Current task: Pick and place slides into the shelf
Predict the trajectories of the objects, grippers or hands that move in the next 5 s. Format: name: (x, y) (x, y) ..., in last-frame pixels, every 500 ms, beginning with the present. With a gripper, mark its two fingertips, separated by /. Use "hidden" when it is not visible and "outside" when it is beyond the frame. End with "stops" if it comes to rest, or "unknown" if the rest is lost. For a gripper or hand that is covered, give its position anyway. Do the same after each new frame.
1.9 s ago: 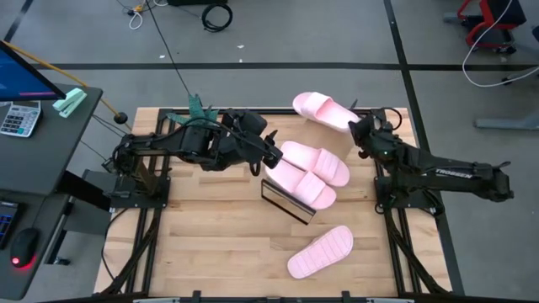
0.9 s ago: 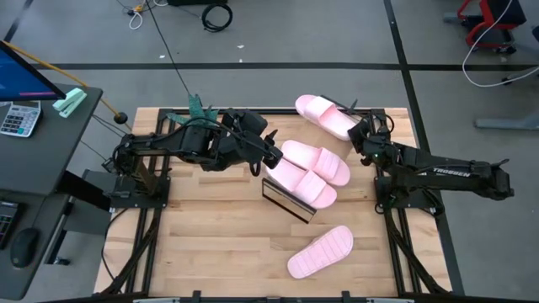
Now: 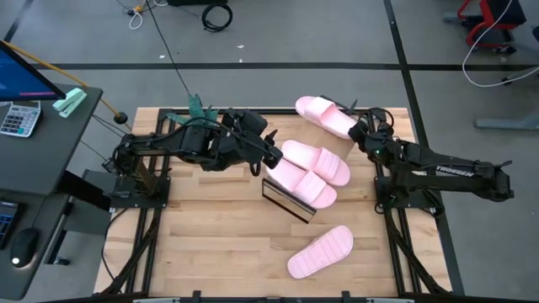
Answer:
robot's right gripper: (350, 128)/(354, 133) (348, 129)/(355, 134) (350, 130)/(357, 136) (354, 126)/(361, 132) (355, 118)/(363, 122) (380, 178)/(388, 177) (359, 202)/(366, 201) (360, 215)/(366, 212) (362, 232)/(369, 228) (352, 244)/(360, 239) (345, 239)/(352, 236)

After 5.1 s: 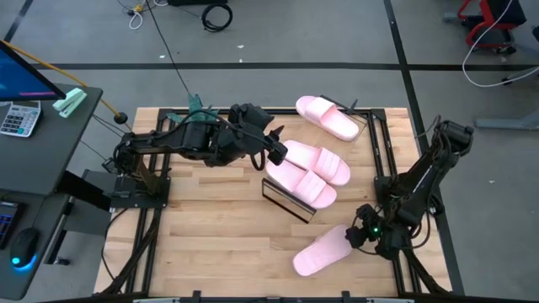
pink slide sandal: (326, 250) (323, 251) (321, 251) (321, 252) (321, 252) (320, 252) (317, 255) (323, 267) (334, 238) (341, 188) (351, 144)
robot's right gripper: (345, 238)/(352, 235) (355, 242)/(362, 238) (351, 236)/(358, 233) (352, 232)/(359, 229) (347, 232)/(353, 230) (344, 234)/(350, 233) (340, 233)/(342, 233) (343, 248)/(343, 247) (357, 226)/(357, 226) (373, 179)/(373, 178) (381, 134)/(381, 134)

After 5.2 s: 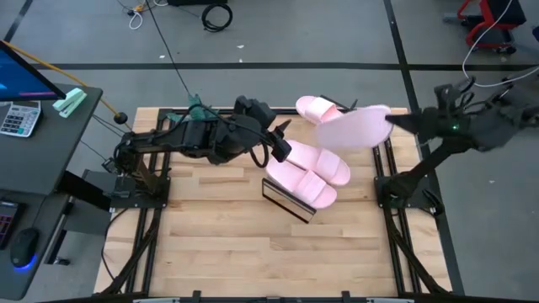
pink slide sandal: (355, 128) (372, 93) (358, 117) (345, 105) (347, 99) (347, 94) (339, 86) (332, 79) (327, 75) (324, 74) (320, 69)
robot's left gripper: (281, 110)/(291, 120) (279, 100)/(289, 111) (290, 105)/(297, 118) (291, 102)/(297, 116) (292, 103)/(298, 117) (292, 103)/(298, 116) (300, 96)/(307, 111) (295, 80)/(303, 95) (292, 72)/(302, 88) (290, 72)/(297, 81) (292, 73)/(297, 78)
robot's right gripper: (385, 118)/(385, 118) (395, 89)/(396, 89) (381, 107)/(382, 107) (373, 98)/(374, 98) (380, 90)/(380, 90) (385, 88)/(385, 88) (382, 76)/(382, 76) (371, 67)/(371, 68) (348, 69)/(348, 69) (343, 71)/(343, 71) (352, 74)/(353, 73)

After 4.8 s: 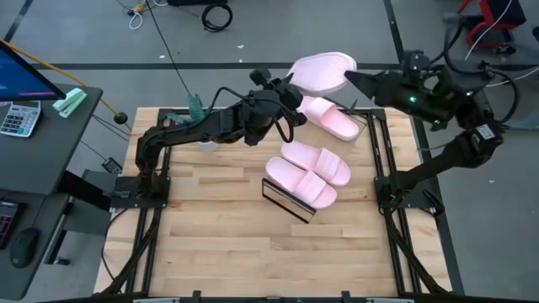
pink slide sandal: (322, 73) (311, 65) (293, 58) (293, 75) (303, 89) (304, 93) (303, 97) (302, 97) (309, 92) (324, 81) (327, 98)
robot's left gripper: (292, 74)/(296, 79) (298, 78)/(302, 82) (304, 88)/(308, 87) (306, 97)/(309, 95) (321, 111)/(322, 108) (323, 107)/(323, 104) (322, 114)/(322, 111) (323, 113)/(323, 109) (323, 111)/(324, 108) (326, 110)/(325, 101) (323, 99)/(322, 90)
robot's right gripper: (345, 73)/(345, 74) (362, 79)/(366, 72) (391, 85)/(395, 77) (371, 98)/(377, 89) (357, 127)/(360, 114) (351, 124)/(349, 112) (346, 123)/(342, 112) (330, 121)/(325, 108) (331, 112)/(329, 107) (346, 99)/(345, 94) (366, 105)/(366, 100)

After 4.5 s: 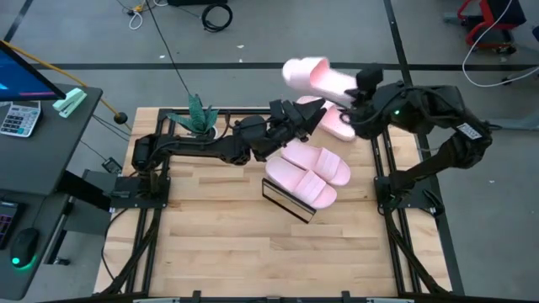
pink slide sandal: (324, 81) (327, 98) (331, 115) (328, 123) (321, 124) (317, 126) (318, 128) (318, 131) stops
robot's left gripper: (326, 110)/(325, 101) (323, 99)/(322, 90) (316, 73)/(309, 63) (316, 71)/(308, 62) (317, 72)/(309, 64) (318, 73)/(309, 65) (318, 74)/(310, 65) (319, 76)/(311, 67) (322, 82)/(314, 74) (324, 86)/(316, 79) (325, 88)/(317, 81)
robot's right gripper: (346, 99)/(345, 94) (366, 105)/(366, 100) (359, 126)/(358, 120) (337, 137)/(336, 133) (332, 133)/(330, 129) (335, 133)/(333, 129) (338, 134)/(336, 129) (338, 141)/(335, 137) (338, 143)/(336, 139) (340, 146)/(337, 142) (340, 148)/(337, 144)

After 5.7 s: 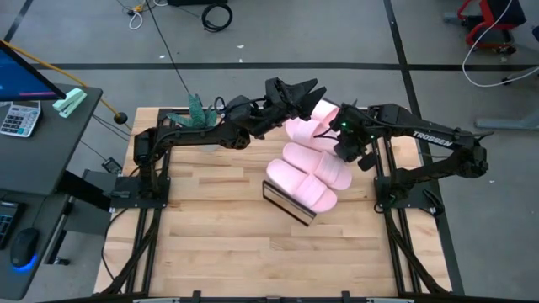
robot's left gripper: (325, 88)/(317, 81) (325, 88)/(317, 80) (325, 88)/(317, 80) (325, 88)/(317, 80) (325, 89)/(319, 87) (331, 116)/(330, 117) (330, 148)/(330, 148) (311, 138)/(311, 138) (288, 153)/(288, 153) (274, 141)/(274, 141) (246, 148)/(246, 148)
robot's right gripper: (344, 154)/(340, 149) (348, 160)/(341, 151) (349, 164)/(342, 154) (354, 165)/(348, 156) (353, 148)/(350, 140) (372, 145)/(372, 144) (384, 145)/(384, 144) (383, 144)/(383, 144) (364, 150)/(364, 150) (360, 148)/(360, 148) (350, 141)/(350, 141)

